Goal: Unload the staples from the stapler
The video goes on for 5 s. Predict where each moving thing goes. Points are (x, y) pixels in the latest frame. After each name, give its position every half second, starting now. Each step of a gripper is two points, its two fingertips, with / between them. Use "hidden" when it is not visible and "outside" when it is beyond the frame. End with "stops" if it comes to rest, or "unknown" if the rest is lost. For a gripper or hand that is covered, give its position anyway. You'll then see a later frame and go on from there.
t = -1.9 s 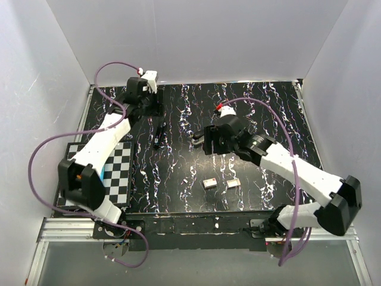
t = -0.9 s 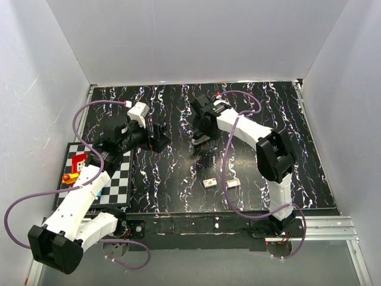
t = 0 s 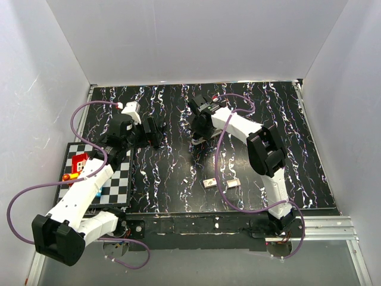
beige and black stapler: (206, 136) (203, 132) (202, 132) (199, 144) (197, 151) (197, 151) (197, 152) (195, 154) (194, 155) (184, 162) (171, 158)
robot's left gripper: (142, 137)/(162, 135) (142, 137)/(162, 135) (143, 137)/(163, 135) (144, 137)/(164, 135) (145, 137)/(165, 136) (146, 137)/(165, 136) (146, 137)/(166, 136) (146, 137)/(166, 136) (147, 132)/(166, 134) (145, 130)/(163, 137) (146, 133)/(164, 142)
robot's right gripper: (195, 132)/(204, 138) (195, 133)/(200, 136) (196, 136)/(203, 137) (198, 150)/(204, 148) (201, 159)/(205, 155) (195, 153)/(202, 147) (195, 154)/(202, 147) (195, 153)/(199, 149) (193, 155)/(195, 150) (185, 163)/(184, 157) (171, 158)/(169, 153)

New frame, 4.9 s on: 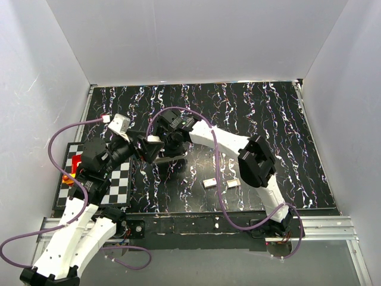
robot's left gripper: (147, 133)/(164, 142) (148, 132)/(165, 142) (150, 132)/(166, 144) (153, 133)/(169, 148) (170, 131)/(183, 148) (173, 136)/(187, 152) (172, 143)/(184, 160) (173, 147)/(183, 163) (175, 154)/(182, 167) (177, 157)/(180, 163) (179, 157)/(181, 161)
robot's right gripper: (171, 157)/(169, 152) (172, 164)/(170, 159) (172, 168)/(167, 152) (190, 157)/(190, 138) (212, 131)/(226, 113) (228, 131)/(249, 121) (219, 144)/(236, 134) (215, 148)/(232, 138) (215, 150)/(232, 139) stops

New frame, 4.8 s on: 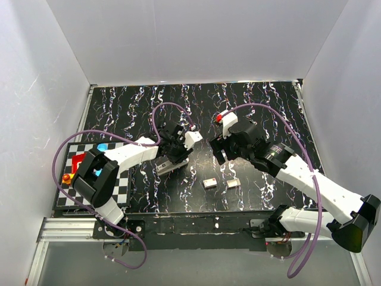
beige and black stapler: (173, 164) (180, 160) (187, 158) (190, 163) (190, 166) (189, 168) (184, 173) (183, 171) (185, 166) (185, 160) (185, 156)
robot's left gripper: (178, 157)/(181, 161) (182, 152)/(185, 157) (190, 150)/(192, 156) (192, 155)/(193, 161) (193, 157)/(194, 164) (192, 160)/(192, 166) (188, 160)/(189, 167) (190, 158)/(190, 165) (191, 155)/(192, 162) (190, 147)/(192, 153) (189, 144)/(191, 149)
robot's right gripper: (214, 152)/(230, 141) (214, 153)/(228, 141) (212, 155)/(219, 141) (203, 163)/(206, 150) (197, 166)/(198, 156) (196, 164)/(197, 160) (201, 175)/(201, 172) (200, 173)/(200, 170) (203, 168)/(204, 159) (203, 147)/(203, 147) (193, 141)/(193, 141)

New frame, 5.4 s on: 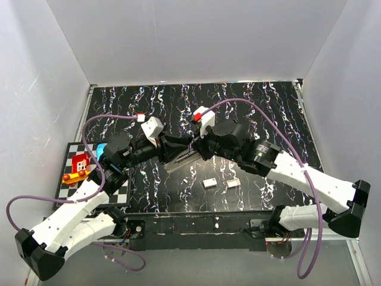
beige and black stapler: (183, 155) (177, 154) (173, 150) (172, 147) (171, 146) (172, 146) (172, 144) (170, 141) (168, 138) (165, 138) (163, 141)
robot's left gripper: (183, 139)/(187, 144) (178, 134)/(183, 138) (175, 125)/(179, 128) (173, 116)/(178, 118) (176, 115)/(182, 116) (177, 116)/(182, 117) (175, 114)/(180, 115) (169, 115)/(175, 117) (165, 112)/(170, 114) (162, 111)/(167, 113) (157, 114)/(162, 116)
robot's right gripper: (192, 145)/(192, 145) (188, 147)/(188, 147) (180, 152)/(180, 152) (174, 157)/(174, 157) (174, 160)/(174, 160) (174, 162)/(174, 162) (176, 157)/(176, 157) (191, 151)/(191, 151) (195, 159)/(195, 159) (183, 170)/(183, 170) (186, 161)/(186, 161)

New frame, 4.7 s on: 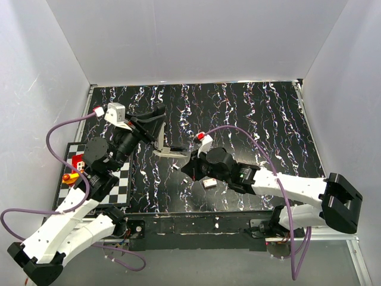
beige and black stapler: (164, 139) (162, 142) (161, 143) (162, 143) (163, 142) (168, 140) (175, 147) (184, 160) (188, 162) (194, 163) (200, 164)
robot's left gripper: (159, 112)/(164, 114) (158, 116)/(163, 119) (157, 118)/(162, 120) (158, 118)/(163, 120) (158, 120)/(163, 122) (163, 126)/(168, 129) (172, 132)/(176, 137) (184, 148)/(186, 155) (189, 153)/(189, 160) (194, 155)/(193, 162) (202, 158)/(200, 166)
robot's right gripper: (182, 168)/(182, 168) (186, 157)/(186, 157) (189, 163)/(189, 163) (176, 176)/(176, 176) (179, 157)/(179, 157) (182, 144)/(182, 144) (200, 140)/(200, 140) (201, 159)/(201, 159) (194, 164)/(194, 164) (194, 165)/(194, 165) (198, 171)/(198, 171)

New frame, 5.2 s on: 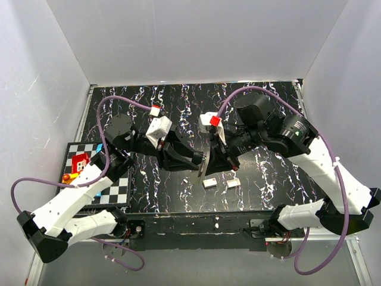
beige and black stapler: (202, 165) (204, 166) (208, 161) (207, 141) (201, 120) (186, 119) (185, 124) (182, 126) stops
robot's left gripper: (204, 160)/(202, 168) (204, 161)/(203, 168) (206, 156)/(206, 163) (204, 133)/(208, 138) (201, 111)/(206, 114) (185, 110)/(190, 112) (182, 116)/(187, 118) (178, 116)/(187, 118) (177, 116)/(189, 119) (180, 105)/(194, 111) (170, 123)/(183, 131)
robot's right gripper: (200, 172)/(200, 172) (202, 172)/(202, 172) (209, 163)/(209, 163) (231, 146)/(231, 146) (239, 142)/(239, 142) (231, 149)/(231, 149) (227, 152)/(228, 152) (224, 154)/(227, 153) (224, 154)/(227, 153) (226, 165)/(233, 163) (220, 175)/(228, 172)

